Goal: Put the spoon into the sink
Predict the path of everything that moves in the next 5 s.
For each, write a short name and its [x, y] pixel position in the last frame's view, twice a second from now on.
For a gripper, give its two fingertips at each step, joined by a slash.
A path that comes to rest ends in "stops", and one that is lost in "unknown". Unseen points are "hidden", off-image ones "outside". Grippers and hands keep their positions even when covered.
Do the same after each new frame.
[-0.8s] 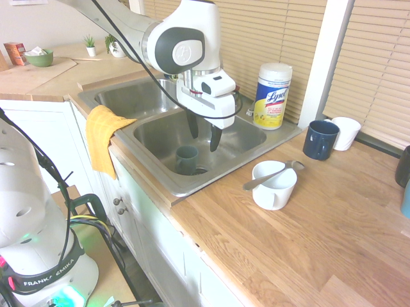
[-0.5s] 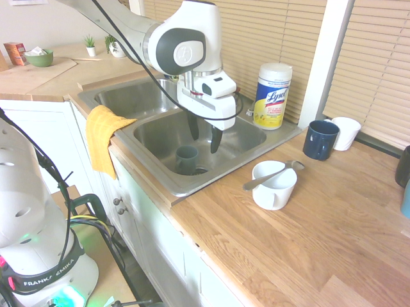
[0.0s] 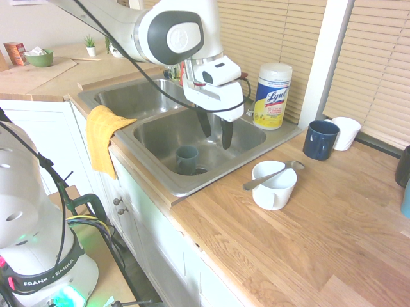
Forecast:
metal spoon: [275, 175] [275, 175] [275, 175] [275, 175] [276, 175] [275, 175] [272, 174] [271, 170] [262, 147] [241, 138] [215, 146]
robot gripper: [208, 136]/[226, 149] [230, 148]/[249, 165] [252, 161]/[272, 182] [258, 163]/[276, 182] [264, 166]/[281, 182] [269, 173]/[280, 183] [273, 179]/[278, 182] [276, 176]/[279, 178] [267, 153]/[270, 155] [245, 144]/[248, 146] [219, 151]/[221, 153]

